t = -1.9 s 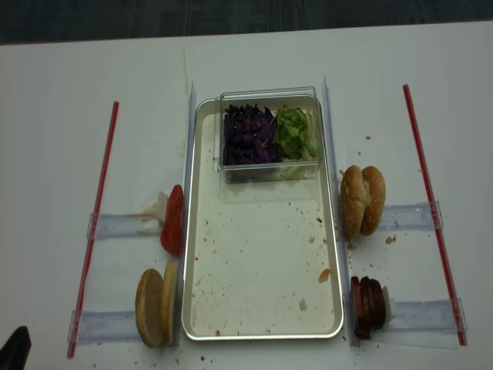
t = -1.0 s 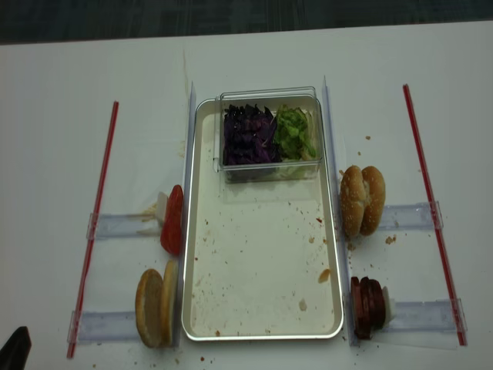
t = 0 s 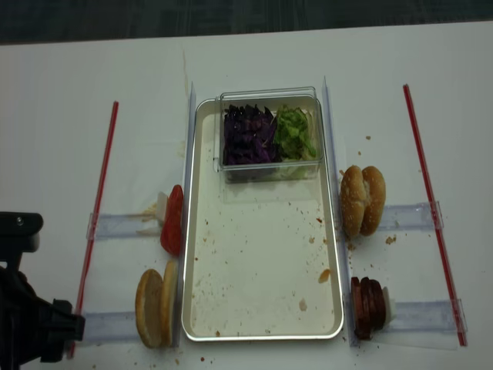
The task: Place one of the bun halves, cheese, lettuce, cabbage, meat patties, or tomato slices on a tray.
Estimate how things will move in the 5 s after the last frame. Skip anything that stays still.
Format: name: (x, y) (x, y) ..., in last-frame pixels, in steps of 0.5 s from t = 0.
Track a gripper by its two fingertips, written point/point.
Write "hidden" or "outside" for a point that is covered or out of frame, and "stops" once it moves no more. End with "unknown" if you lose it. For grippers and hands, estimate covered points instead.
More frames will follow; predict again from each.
bun half with pale cut face: (169, 303) (169, 303) (169, 303) (169, 303) (169, 303) (169, 303) (168, 303) (167, 303) (167, 303) (176, 267) (177, 245)
golden-brown bun half: (149, 308) (149, 308) (149, 308) (149, 308) (149, 308) (149, 308) (147, 308) (152, 306) (153, 306) (164, 297) (171, 289)
black robot gripper: (19, 312)/(65, 307) (24, 301)/(69, 297) (36, 276)/(81, 272) (71, 254)/(114, 252) (120, 263)/(161, 263) (156, 272)/(195, 273) (157, 292)/(190, 294) (161, 295)/(178, 296) (163, 296)/(175, 297) (169, 255)/(182, 255) (169, 231)/(182, 232)

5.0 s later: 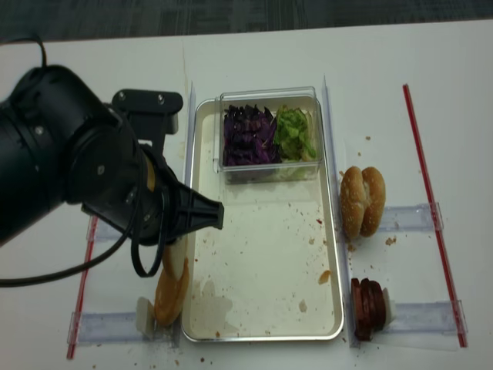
bun half with pale cut face: (176, 246) (194, 236) (236, 229) (252, 235) (252, 237) (253, 240) (254, 245) (255, 250) (257, 253) (260, 255) (262, 257)
black robot gripper: (168, 232)/(181, 233) (186, 224)/(199, 225) (227, 218)/(239, 220) (242, 226)/(255, 228) (243, 230)/(255, 232) (242, 234)/(255, 235) (241, 240)/(257, 240) (239, 246)/(259, 244) (235, 230)/(259, 233) (228, 198)/(259, 210) (222, 172)/(257, 190)

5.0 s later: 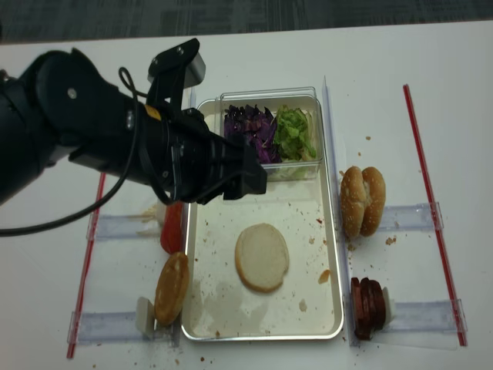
black robot gripper: (222, 172)/(257, 190) (166, 205)/(205, 211) (122, 207)/(163, 217) (59, 204)/(103, 211) (34, 240)/(77, 242) (12, 278)/(53, 274) (3, 311)/(45, 305) (18, 326)/(45, 323) (31, 326)/(38, 328) stops

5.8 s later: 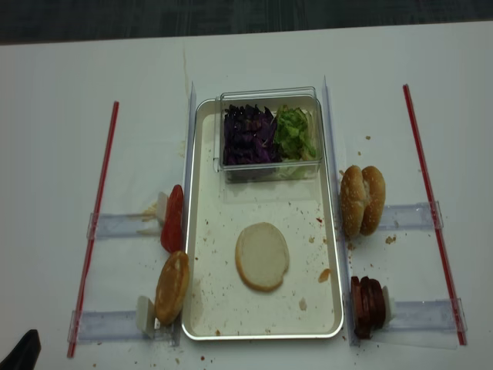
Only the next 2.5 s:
black robot gripper: (31, 330)/(37, 331) (31, 330)/(37, 331) (24, 328)/(31, 330) (17, 327)/(24, 328) stops

